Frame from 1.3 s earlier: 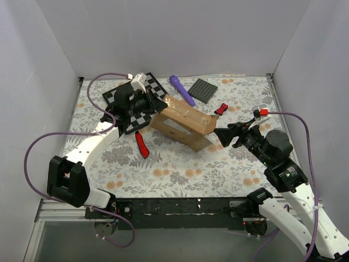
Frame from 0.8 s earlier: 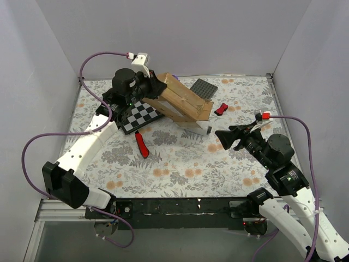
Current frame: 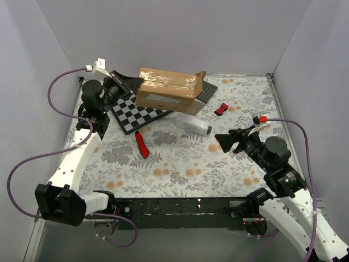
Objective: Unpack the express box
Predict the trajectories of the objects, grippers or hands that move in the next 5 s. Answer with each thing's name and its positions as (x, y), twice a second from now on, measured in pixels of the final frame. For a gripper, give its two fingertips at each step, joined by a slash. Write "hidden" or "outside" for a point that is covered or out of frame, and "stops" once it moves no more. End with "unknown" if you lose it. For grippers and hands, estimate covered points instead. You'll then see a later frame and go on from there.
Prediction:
brown cardboard box: (170, 92) (170, 105) (177, 125) (178, 125) (179, 126) (180, 125) (182, 122) (189, 124) (194, 133) (187, 135) (180, 136)
robot's left gripper: (141, 79)/(142, 78) (141, 97)/(141, 96) (146, 114)/(146, 113) (148, 120)/(148, 119) (147, 112)/(147, 112) (150, 111)/(150, 111) (149, 110)/(148, 111) (135, 105)/(141, 91) (132, 117)/(139, 101) (130, 118)/(138, 103) (129, 119)/(137, 103)
robot's right gripper: (216, 134)/(228, 130) (217, 141)/(229, 138) (218, 142)/(233, 138) (220, 137)/(234, 138) (211, 146)/(223, 148) (207, 139)/(213, 141) (210, 132)/(210, 132) (214, 126)/(214, 126) (208, 134)/(208, 134) (202, 135)/(202, 135) (195, 132)/(195, 132)

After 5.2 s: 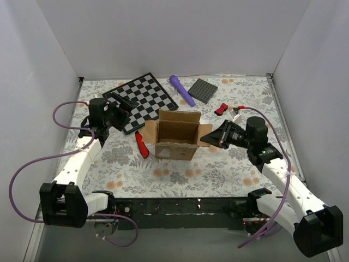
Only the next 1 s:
robot's left gripper: (129, 119)/(137, 103) (129, 119)/(137, 103) (119, 115)/(129, 99)
robot's right gripper: (201, 138)/(201, 138) (206, 133)/(212, 136) (235, 126)/(248, 129)

